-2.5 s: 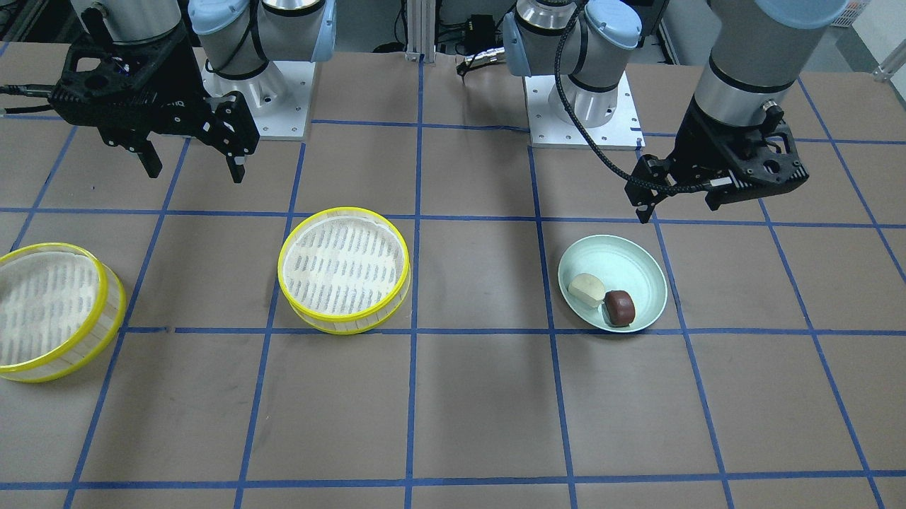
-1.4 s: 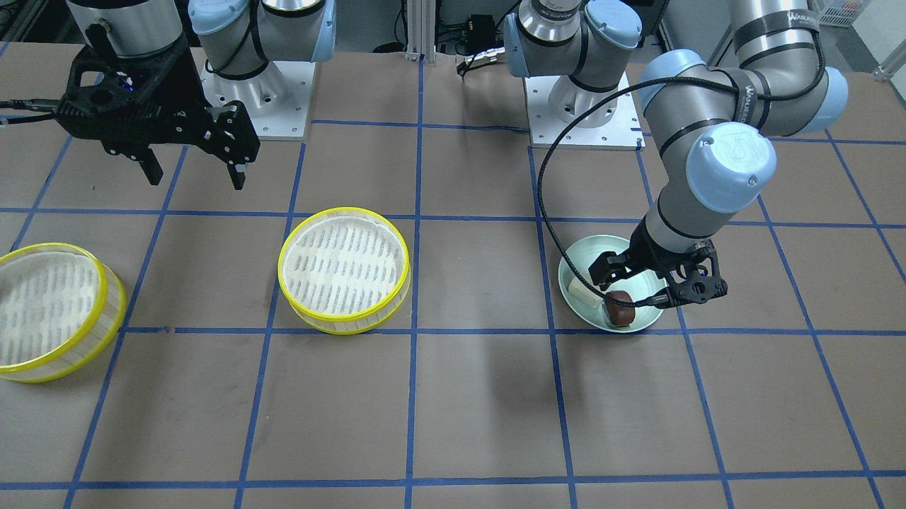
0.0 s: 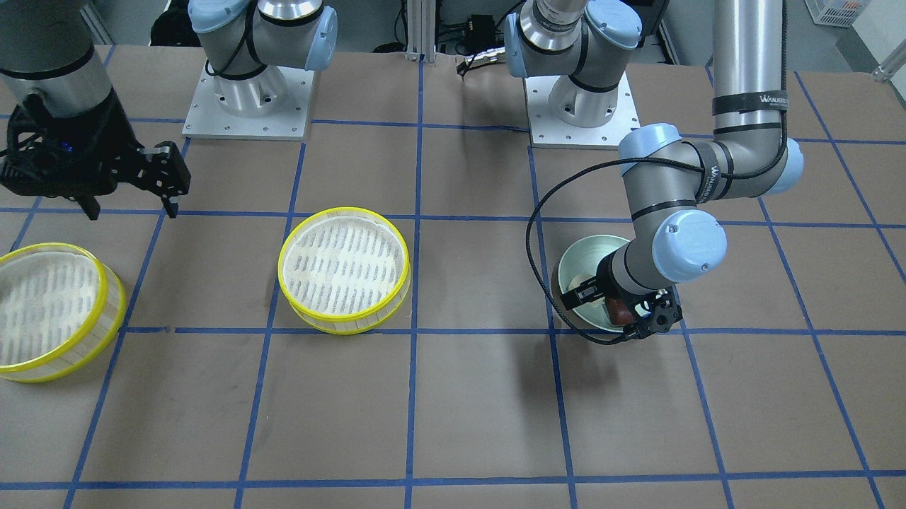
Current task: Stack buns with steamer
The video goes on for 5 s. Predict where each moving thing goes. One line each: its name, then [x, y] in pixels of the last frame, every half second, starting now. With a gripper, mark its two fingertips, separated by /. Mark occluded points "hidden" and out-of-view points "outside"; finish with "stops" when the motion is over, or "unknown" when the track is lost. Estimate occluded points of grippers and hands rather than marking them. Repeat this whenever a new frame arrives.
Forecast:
white bun: [586, 290] [586, 292] [564, 292] [491, 289] [418, 286] [388, 288] [371, 291] [358, 293] [358, 293] [358, 293] hidden
yellow steamer tray with liner: [47, 311] [47, 311] [47, 311] [47, 311] [47, 311] [52, 311] [60, 311] [73, 309] [160, 309] [244, 304] [314, 281]
robot's left gripper: [613, 282]/[572, 302] [603, 283]/[576, 296] [596, 293]/[591, 295] [559, 289]/[555, 290] [430, 276]/[428, 277] [369, 289]/[365, 289] [370, 278]/[341, 287] [411, 271]/[360, 284] [560, 307]/[504, 320] [682, 322]/[626, 332] [709, 319]/[656, 328]
robot's right gripper: [173, 215]/[100, 216] [85, 269]/[19, 269] [80, 311]/[20, 313] [33, 306]/outside [3, 305]/outside [2, 315]/outside outside outside [58, 311]/[50, 312] [196, 307]/[189, 307] [258, 282]/[251, 282]

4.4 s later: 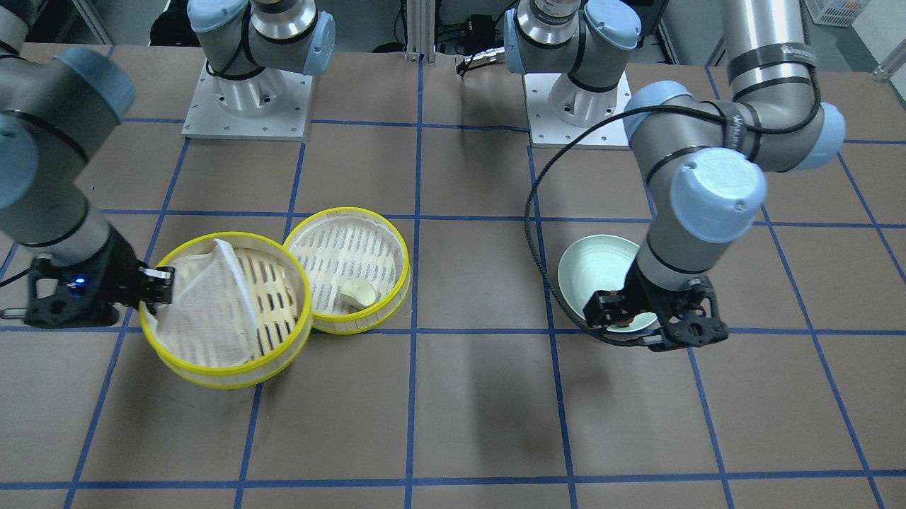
brown bun: [619, 307] [619, 307] [619, 307] [619, 307] [619, 307] [619, 307] [621, 306] [626, 303] [632, 300] [635, 296] [637, 292]
yellow steamer tray with liner: [226, 310] [296, 287] [329, 270] [336, 257] [337, 256] [337, 256] [338, 255] [340, 253] stops
robot's left gripper: [658, 322]/[601, 332] [705, 320]/[652, 329] [706, 312]/[655, 321] [671, 297]/[625, 309] [645, 292]/[603, 303] [630, 295]/[610, 301] [623, 298]/[613, 301] [624, 301]/[622, 302] [632, 296]/[629, 297] [641, 280]/[638, 281] [641, 277]/[639, 277]
robot's right gripper: [158, 310]/[151, 310] [255, 289]/[248, 289] [260, 269]/[253, 270] [267, 265]/[261, 266] [277, 278]/[271, 280] [276, 279]/[269, 282] [281, 284]/[275, 286] [277, 283]/[271, 286] [278, 281]/[272, 283] [289, 279]/[284, 281] [282, 284]/[276, 286]

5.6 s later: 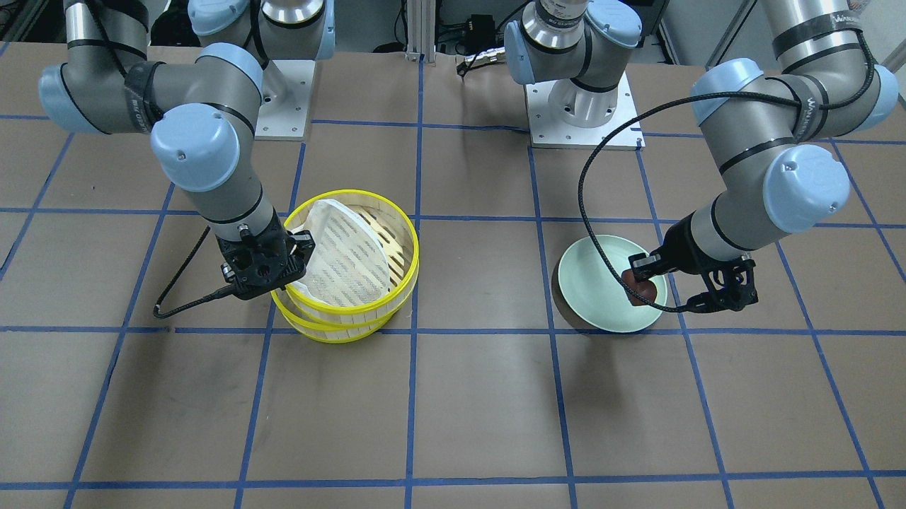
brown bun: [638, 287] [639, 287] [639, 285] [623, 270] [607, 255] [600, 232] [597, 216] [598, 210] [600, 204] [561, 201] [487, 206]
yellow steamer tray with liner: [350, 257] [332, 257] stops
robot's left gripper: [642, 277]/[639, 277] [642, 277]/[640, 278] [643, 276]/[641, 276] [636, 270]/[634, 271] [610, 240]/[607, 240] [597, 226]/[594, 226] [600, 198]/[597, 198] [603, 190]/[600, 191] [602, 190]/[599, 190] [584, 186]/[581, 186] [484, 194]/[481, 194]
robot's right gripper: [290, 282]/[285, 285] [272, 288]/[267, 290] [271, 291]/[265, 294] [273, 300]/[268, 303] [269, 301]/[263, 304] [276, 296]/[270, 299] [277, 294]/[272, 297] [281, 291]/[269, 297] [294, 268]/[242, 293] [270, 210]/[200, 232] [254, 197]/[175, 208]

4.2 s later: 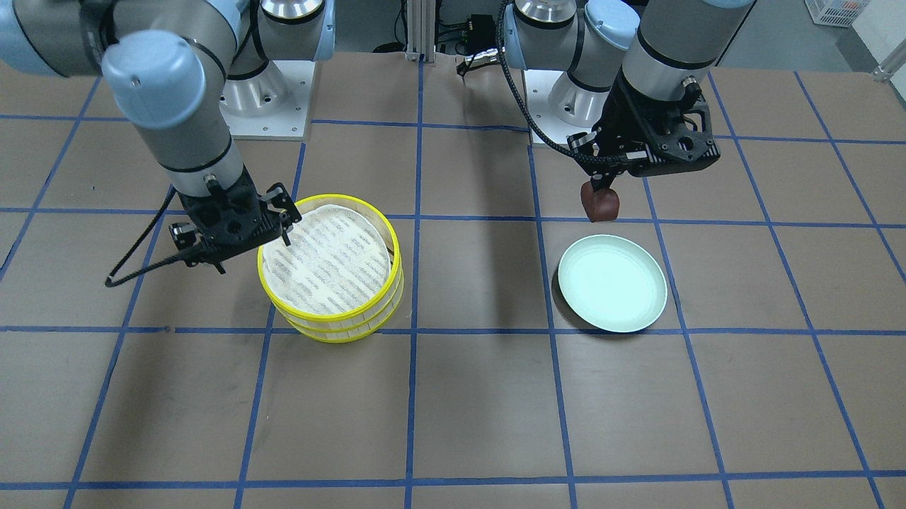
brown bun: [600, 201] [527, 202] [452, 220] [376, 251] [365, 258] [362, 262] stops
robot's left gripper: [601, 189]/[598, 189] [543, 183]/[541, 183] [439, 212]/[436, 212] [373, 240]/[371, 241] [360, 246]/[356, 246] [379, 235]/[337, 241] [451, 242]/[391, 248] [583, 229]/[515, 231] [619, 192]/[551, 194] [611, 175]/[544, 176] [606, 178]/[540, 179]
robot's right gripper: [285, 241]/[225, 267] [260, 200]/[184, 219] [252, 196]/[172, 206] [249, 196]/[169, 205] [229, 187]/[147, 188] [207, 177]/[124, 168] stops

